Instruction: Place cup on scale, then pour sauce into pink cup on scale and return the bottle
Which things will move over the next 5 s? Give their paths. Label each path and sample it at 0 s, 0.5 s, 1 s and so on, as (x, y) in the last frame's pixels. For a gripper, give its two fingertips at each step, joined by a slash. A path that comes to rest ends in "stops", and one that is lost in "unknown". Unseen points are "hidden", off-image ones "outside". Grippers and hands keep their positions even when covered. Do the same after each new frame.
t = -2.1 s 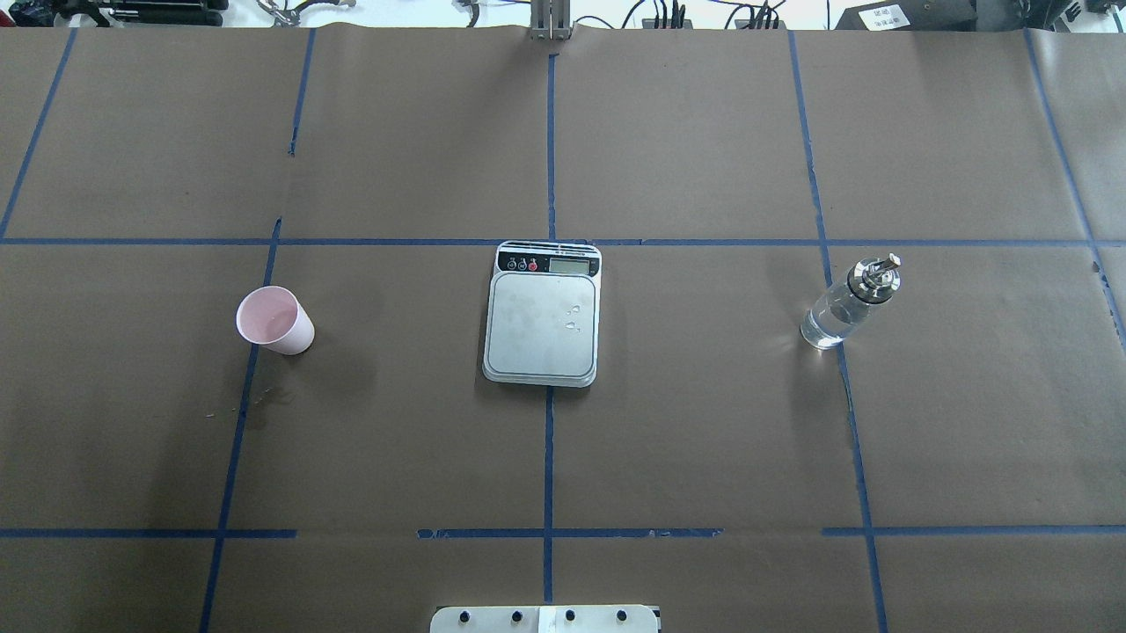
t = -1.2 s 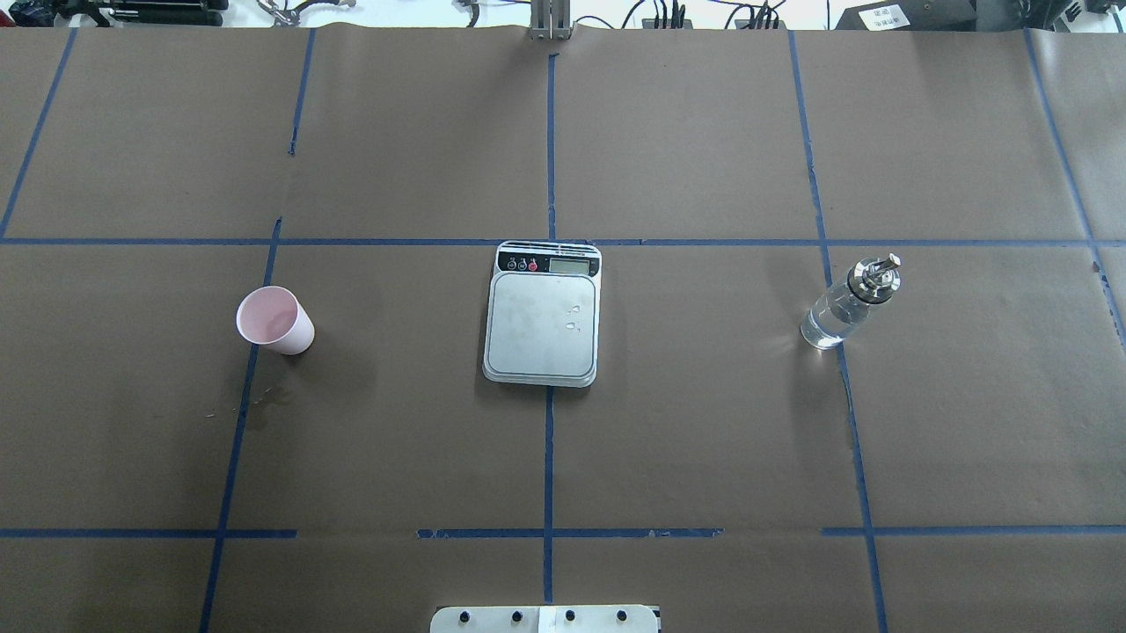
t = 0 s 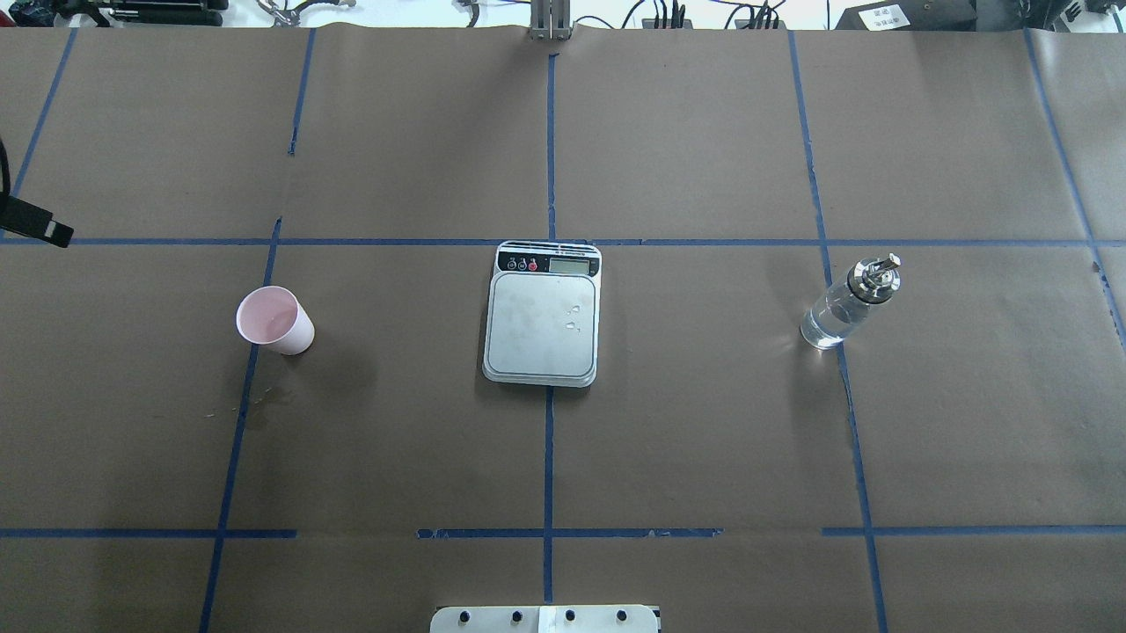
pink cup: (274, 320) (274, 320) (274, 320) (274, 320) (275, 321) (276, 324) (294, 315) (324, 296) (384, 278) (468, 267) (522, 291)
robot's left gripper: (1, 221)/(67, 238) (107, 281)/(177, 277) (196, 313)/(264, 304) (203, 317)/(270, 308) (209, 331)/(271, 325) (236, 332)/(258, 330) (256, 326)/(258, 326) (276, 304)/(279, 304) (355, 282)/(358, 282) (441, 273)/(444, 272) (494, 303)/(497, 302)
robot's right gripper: outside outside outside outside outside outside outside outside outside (1122, 201)/outside (1103, 206)/outside

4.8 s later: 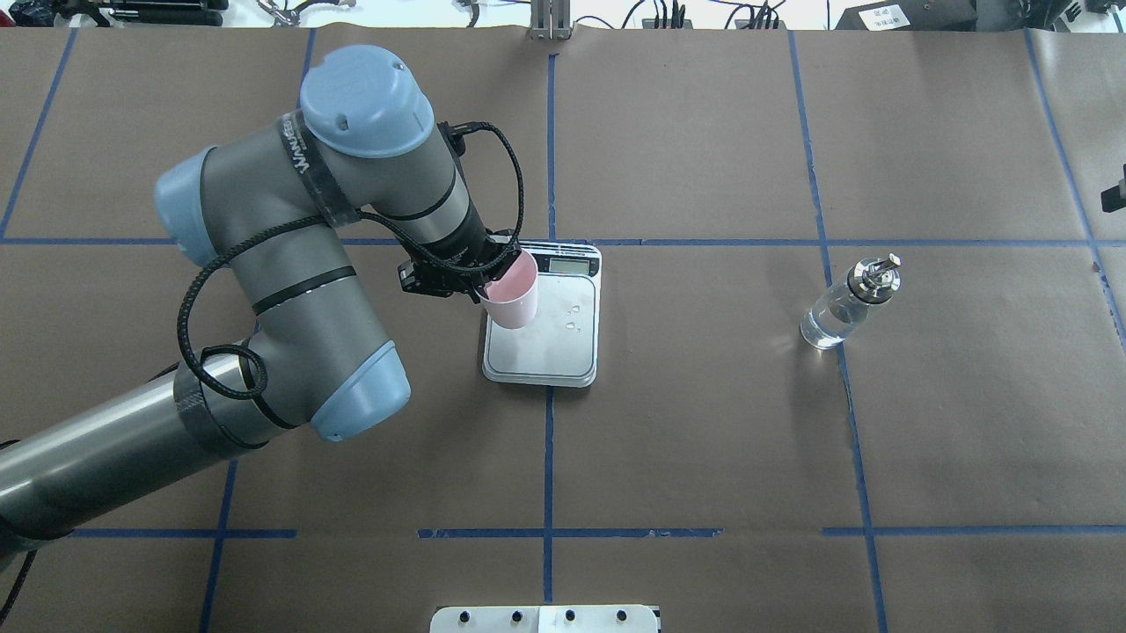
pink cup: (509, 288) (542, 295) stops
robot's left gripper: (478, 294)/(480, 294) (514, 302)/(517, 301) (515, 299)/(518, 298) (504, 304)/(529, 296) (484, 300)/(552, 277) (445, 258)/(520, 229) (387, 229)/(464, 196) (353, 225)/(429, 194) (331, 220)/(407, 193) (321, 220)/(397, 195) (253, 207)/(330, 196)
robot's right gripper: (1106, 206)/outside (1102, 206)/outside (1103, 207)/outside (1082, 223)/outside (1036, 242)/(1117, 257) (972, 277)/(1057, 289) (892, 323)/(975, 333) (870, 350)/(950, 353) (844, 367)/(912, 367) (852, 361)/(921, 358) (858, 359)/(928, 356)

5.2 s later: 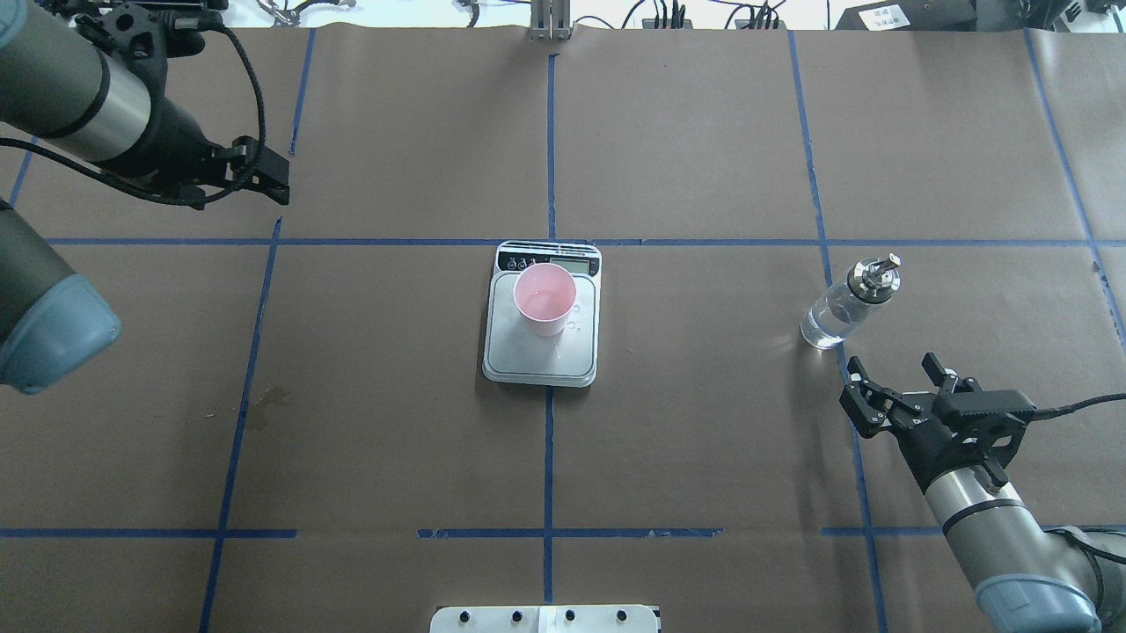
clear glass bottle with metal spout: (848, 304) (848, 304) (848, 304) (848, 304) (848, 304) (849, 301) (849, 285) (845, 261) (855, 226) (851, 214) (831, 203)
robot's left gripper: (207, 200)/(285, 196) (99, 171)/(178, 182) (61, 161)/(142, 175) (51, 156)/(133, 170) (48, 154)/(131, 169) (45, 152)/(127, 167) (40, 148)/(123, 163) (35, 144)/(119, 159) (18, 144)/(102, 164) (3, 148)/(87, 169) outside/(30, 164)
robot's right gripper: (854, 360)/(923, 357) (837, 360)/(905, 355) (824, 345)/(893, 340) (818, 326)/(886, 322) (820, 313)/(888, 310) (809, 295)/(876, 293) (808, 287)/(872, 284) (811, 255)/(859, 249) (815, 224)/(866, 214) (812, 212)/(866, 196) (797, 200)/(851, 178)

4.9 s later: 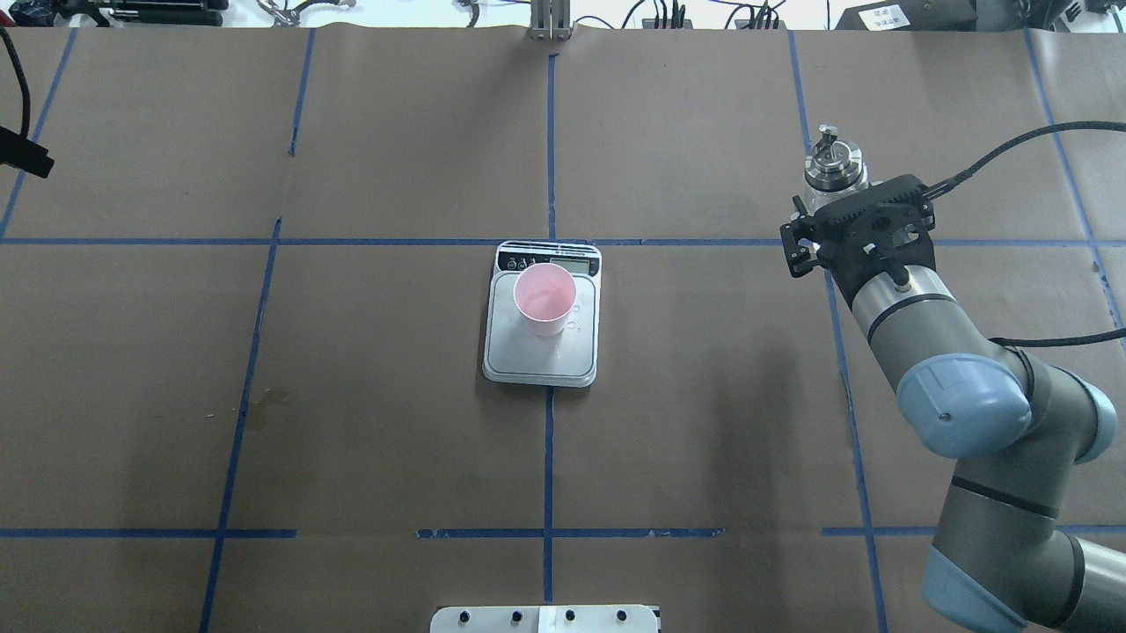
clear glass bottle with metal spout: (834, 206) (806, 187) (766, 191) (737, 202) (708, 214) (693, 220) (696, 221) (691, 231) (690, 239) stops
robot's left gripper: outside/(43, 167) outside outside outside outside stops
robot's right gripper: (799, 202)/(853, 180) (774, 182)/(827, 154) (735, 197)/(785, 169) (706, 217)/(751, 188) (697, 217)/(736, 186) (684, 215)/(714, 184) (691, 214)/(711, 180) (684, 227)/(702, 196) (683, 238)/(698, 209) stops

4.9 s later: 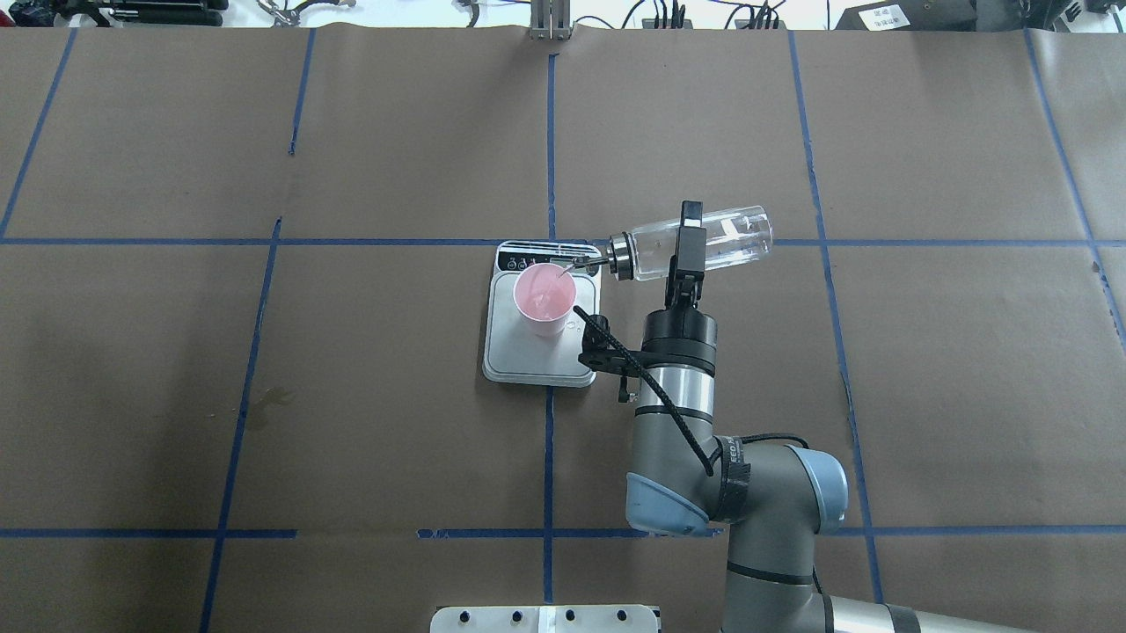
clear glass bottle with metal spout: (686, 243) (681, 241) (683, 241) (684, 243) (681, 245) (675, 250) (665, 254) (676, 253) (719, 247) (762, 243) (800, 247)
robot's right gripper: (686, 232)/(692, 205) (682, 229)/(687, 202) (684, 230)/(688, 204) (685, 231)/(689, 204) (681, 232)/(687, 205) (671, 238)/(687, 211) (653, 248)/(684, 222) (639, 248)/(683, 225) (664, 244)/(716, 228) (734, 232)/(788, 220) (776, 225)/(830, 225)

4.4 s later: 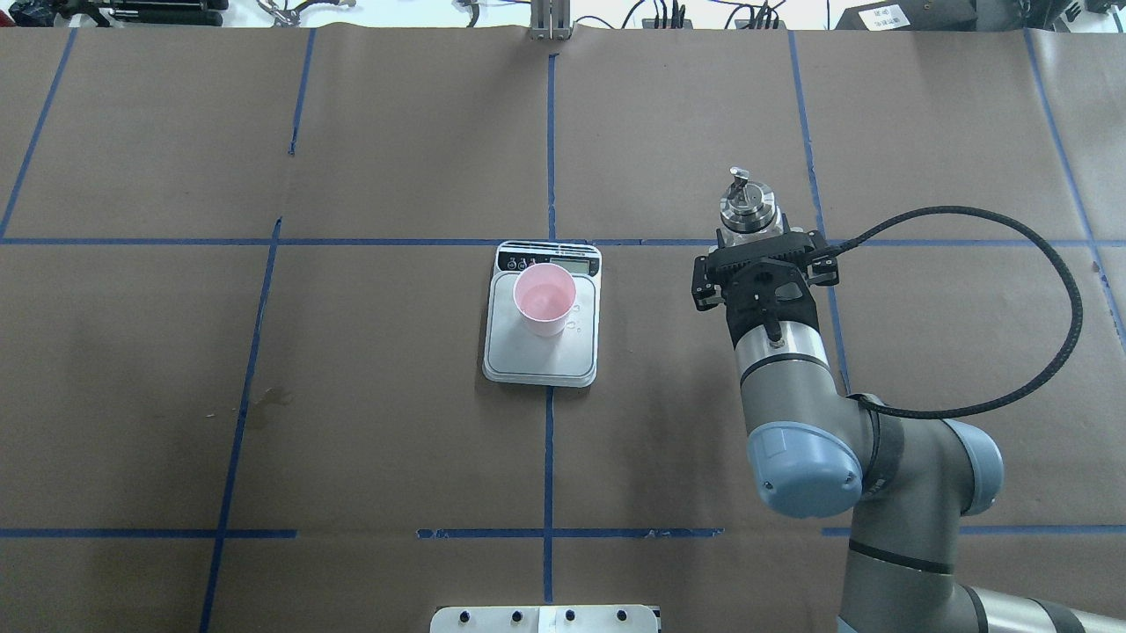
clear glass bottle with metal spout: (753, 243) (791, 246) (830, 249) (859, 254) (862, 263) (864, 272) (866, 283) (868, 291) stops
robot's right gripper: (723, 235)/(776, 222) (770, 225)/(824, 221) (803, 235)/(855, 240) (835, 237)/(885, 245) (844, 242)/(890, 251) (841, 242)/(887, 250) (835, 261)/(882, 268) (838, 267)/(886, 273) stops

